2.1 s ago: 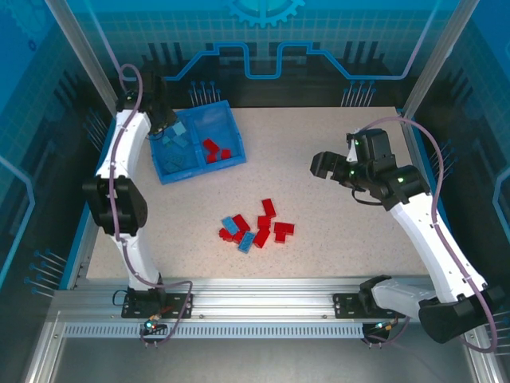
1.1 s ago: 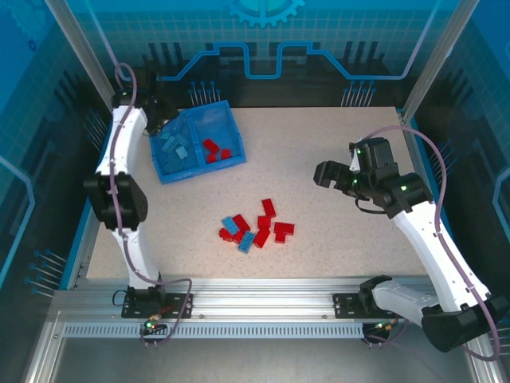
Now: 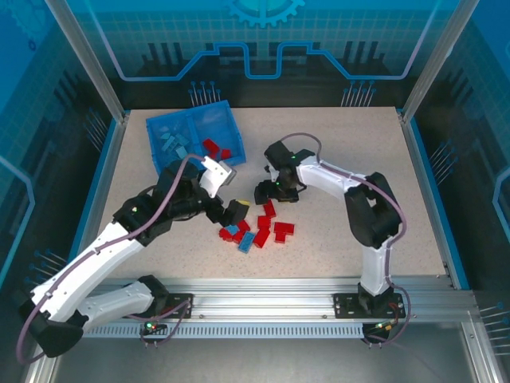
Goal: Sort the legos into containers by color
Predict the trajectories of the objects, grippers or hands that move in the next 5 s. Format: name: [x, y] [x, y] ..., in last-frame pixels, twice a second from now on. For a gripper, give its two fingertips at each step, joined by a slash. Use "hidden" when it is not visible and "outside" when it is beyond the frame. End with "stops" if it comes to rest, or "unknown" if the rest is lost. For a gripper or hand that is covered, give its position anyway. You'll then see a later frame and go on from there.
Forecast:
red lego brick: [269, 207] [271, 202] [245, 149] [232, 151] [221, 152] stops
red lego brick: [226, 235] [226, 235] [226, 235] [226, 235] [226, 235] [226, 235] [226, 235] [226, 235] [226, 235] [222, 239] [210, 251]
robot's left gripper: [226, 182]/[248, 204] [207, 186]/[234, 201] [176, 189]/[208, 190] [157, 201]/[190, 193] [160, 198]/[193, 192] [200, 222]/[224, 205] [214, 237]/[228, 227] [216, 240]/[226, 233] [215, 240]/[229, 230] [218, 238]/[229, 231] [201, 255]/[213, 247]
robot's right gripper: [261, 203]/[281, 202] [266, 198]/[273, 197] [241, 145]/[248, 145] [216, 140]/[223, 139] [206, 133]/[222, 132] [259, 152]/[285, 149] [281, 170]/[306, 171] stops

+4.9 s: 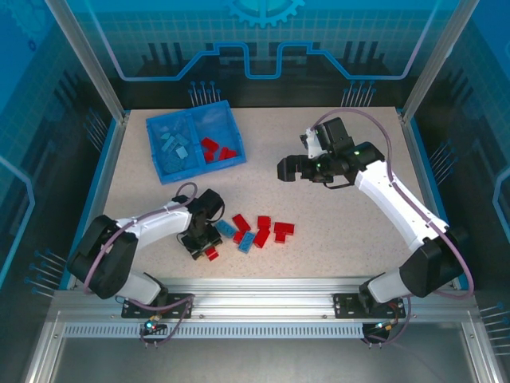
red lego brick: [210, 252] [210, 247] [211, 147] [221, 143] [225, 137] stops
red lego brick: [241, 223] [241, 223] [241, 223] [241, 223] [241, 223] [241, 223] [231, 221] [216, 218] stops
red lego brick: [264, 222] [264, 222] [264, 222] [264, 222] [264, 222] [264, 222] [257, 219] [247, 215] stops
red lego brick: [284, 228] [284, 228] [284, 228] [284, 228] [284, 228] [284, 228] [273, 202] [256, 157] [272, 132] stops
small red lego brick: [280, 238] [280, 238] [280, 238] [280, 238] [280, 238] [280, 238] [292, 249] [312, 267] stops
robot's left gripper: [202, 255]/[214, 247] [204, 245]/[212, 241] [202, 143]/[210, 138] [210, 133]/[221, 127] [208, 116]/[221, 110] [212, 159]/[237, 176] [207, 167]/[232, 185] [206, 166]/[232, 181] [199, 166]/[227, 174] [197, 171]/[225, 170] [197, 172]/[226, 173]
robot's right gripper: [281, 173]/[307, 175] [278, 172]/[303, 173] [267, 174]/[289, 172] [274, 179]/[299, 178] [282, 199]/[307, 197] [273, 229]/[299, 221] [277, 233]/[296, 226] [280, 229]/[294, 224] [272, 195]/[294, 191] [262, 132]/[285, 140] [267, 123]/[286, 136]

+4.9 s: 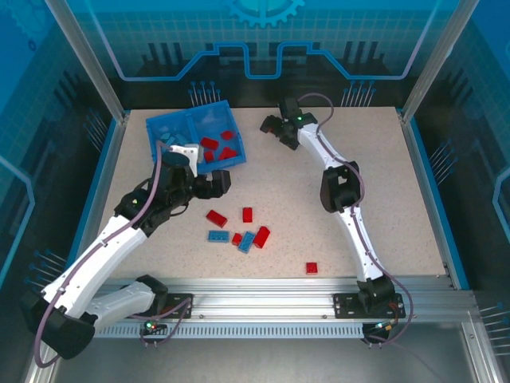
red lego brick: [272, 132] [272, 129] [269, 128] [262, 136] [258, 154] [259, 169] [261, 172] hidden [230, 132] [225, 132] [221, 136]
robot's left gripper: [197, 174]/[226, 175] [195, 174]/[224, 173] [188, 174]/[217, 170] [185, 177]/[214, 172] [181, 181]/[209, 176] [179, 184]/[207, 178] [177, 183]/[205, 179] [176, 196]/[204, 200] [176, 192]/[204, 204] [166, 173]/[197, 174] [162, 183]/[191, 172]
robot's right gripper: [266, 130]/[286, 142] [270, 110]/[284, 124] [275, 113]/[281, 122] [269, 132]/[274, 137] [263, 151]/[270, 154] [264, 169]/[277, 172] [254, 176]/[269, 167] [261, 177]/[266, 173] [249, 169]/[254, 166] [217, 141]/[223, 141] [207, 133]/[221, 135]

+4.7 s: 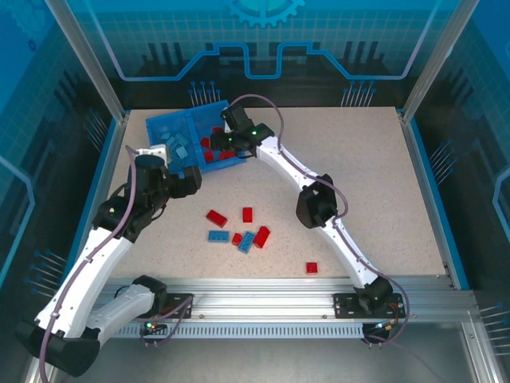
blue lego brick: [218, 236] [218, 236] [218, 236] [218, 236] [218, 237] [214, 238] [190, 178] [182, 156] [187, 163] stops
red lego brick: [221, 132] [221, 138] [221, 143] stops
robot's left gripper: [162, 176]/[193, 171] [167, 191]/[193, 175] [195, 239]/[211, 213] [213, 247]/[221, 224] [215, 249]/[221, 233] [214, 244]/[218, 236] [194, 183]/[200, 176] [172, 153]/[180, 146] [172, 144]/[183, 134] [162, 141]/[182, 139] [162, 183]/[189, 193]
robot's right gripper: [213, 143]/[222, 144] [209, 131]/[225, 133] [247, 148]/[272, 148] [266, 165]/[291, 167] [272, 164]/[297, 167] [267, 173]/[290, 174] [259, 180]/[282, 180] [260, 178]/[283, 177] [258, 190]/[282, 183] [221, 221]/[239, 201] [208, 221]/[221, 206]

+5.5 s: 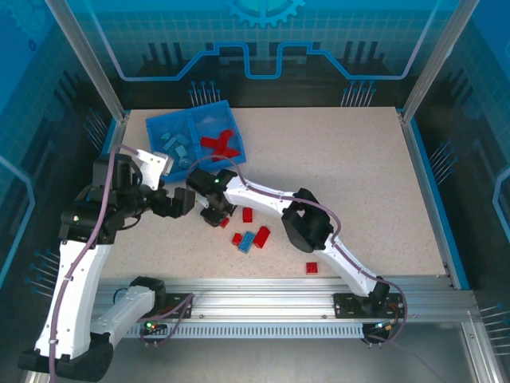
red lego brick: [220, 219] hidden [216, 152] [213, 153] stops
small red lego brick: [237, 239] [237, 239] [237, 239] [237, 239] [237, 239] [237, 239] [235, 240] [228, 245] [224, 248] [222, 247] [224, 215]
robot's left gripper: [165, 183]/[193, 193] [166, 172]/[194, 183] [175, 174]/[201, 181] [184, 176]/[210, 178] [221, 220]/[245, 221] [226, 233]/[241, 232] [232, 235]/[243, 233] [221, 241]/[233, 240] [217, 245]/[232, 245] [219, 247]/[225, 247] [227, 170]/[234, 169]
robot's right gripper: [214, 221]/[219, 215] [211, 149]/[217, 145] [211, 138]/[220, 134] [209, 129]/[232, 122] [273, 173]/[301, 168] [281, 186]/[308, 183] stops

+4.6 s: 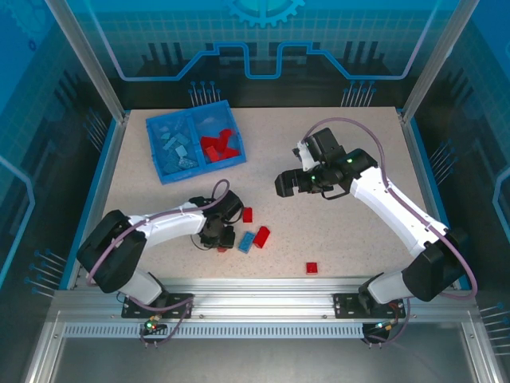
red lego brick: [247, 215] [247, 215] [247, 215] [247, 215] [247, 215] [248, 215] [248, 213] hidden [210, 132] stops
small red lego brick: [222, 247] [224, 208] [227, 169] [229, 145] stops
robot's left gripper: [220, 245]/[226, 245] [222, 146]/[229, 145] [209, 119]/[222, 117] [229, 149]/[247, 146] [232, 210]/[259, 208] [242, 216]/[254, 215] [242, 206]/[250, 206] [211, 126]/[219, 123] [209, 128]/[221, 124] [226, 125]/[241, 122] [254, 218]/[272, 223]
robot's right gripper: [281, 188]/[308, 185] [281, 187]/[308, 183] [289, 182]/[317, 178] [292, 182]/[320, 179] [296, 185]/[324, 184] [296, 187]/[324, 186] [293, 188]/[319, 187] [287, 187]/[311, 185] [293, 189]/[319, 187] [290, 186]/[316, 186] [298, 193]/[323, 194]

